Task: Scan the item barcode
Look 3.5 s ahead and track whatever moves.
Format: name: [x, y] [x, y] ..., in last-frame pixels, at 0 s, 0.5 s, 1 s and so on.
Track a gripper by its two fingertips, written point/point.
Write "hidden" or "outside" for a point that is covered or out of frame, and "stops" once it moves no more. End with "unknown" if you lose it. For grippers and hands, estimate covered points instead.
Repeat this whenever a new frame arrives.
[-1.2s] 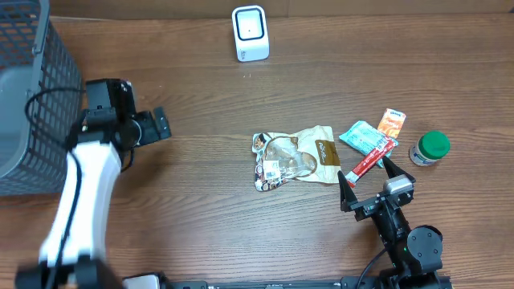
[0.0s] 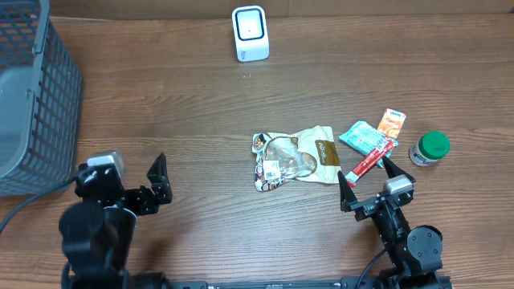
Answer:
robot's left gripper: [112, 163]/[159, 157] [101, 151]/[159, 160] [126, 156]/[173, 161] [133, 169]/[174, 168] stops

